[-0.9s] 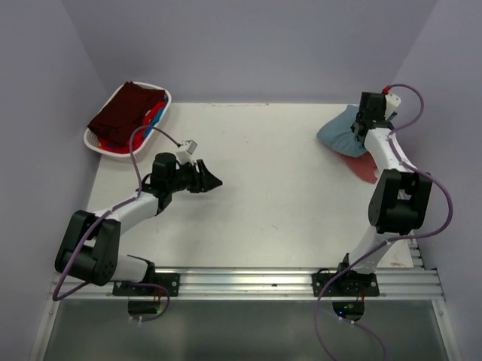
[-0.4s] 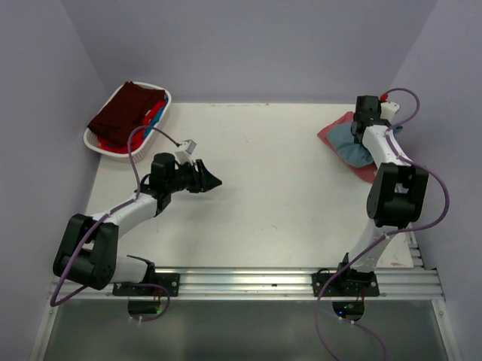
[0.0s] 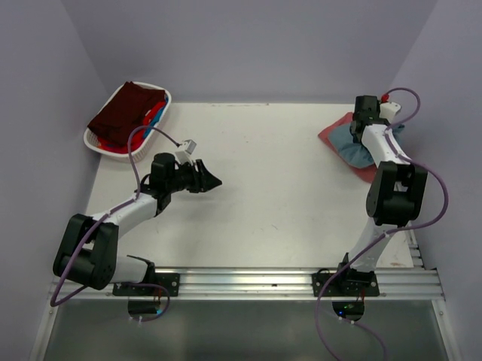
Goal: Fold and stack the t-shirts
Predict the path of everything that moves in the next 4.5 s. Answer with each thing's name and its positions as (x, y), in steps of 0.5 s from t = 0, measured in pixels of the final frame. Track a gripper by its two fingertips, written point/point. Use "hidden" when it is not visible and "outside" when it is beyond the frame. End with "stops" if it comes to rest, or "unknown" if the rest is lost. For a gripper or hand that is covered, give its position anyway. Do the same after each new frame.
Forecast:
salmon red folded t-shirt: (356, 147) (356, 147) (357, 144) (359, 141) (362, 137) (365, 135) stops
robot's left gripper: (214, 182)/(221, 182) (214, 182)/(221, 182) (214, 183)/(221, 183) (214, 183)/(220, 183) (214, 183)/(220, 183) (215, 183)/(219, 183) (215, 182)/(219, 183) (215, 183)/(218, 183) (206, 166)/(216, 168) (196, 163)/(215, 167)
robot's right gripper: (374, 145)/(376, 147) (368, 141)/(391, 155) (354, 161)/(354, 161) (343, 154)/(343, 154) (340, 142)/(340, 142) (360, 144)/(360, 144) (367, 155)/(367, 155) (369, 130)/(369, 130) (339, 129)/(347, 132) (283, 162)/(304, 159)

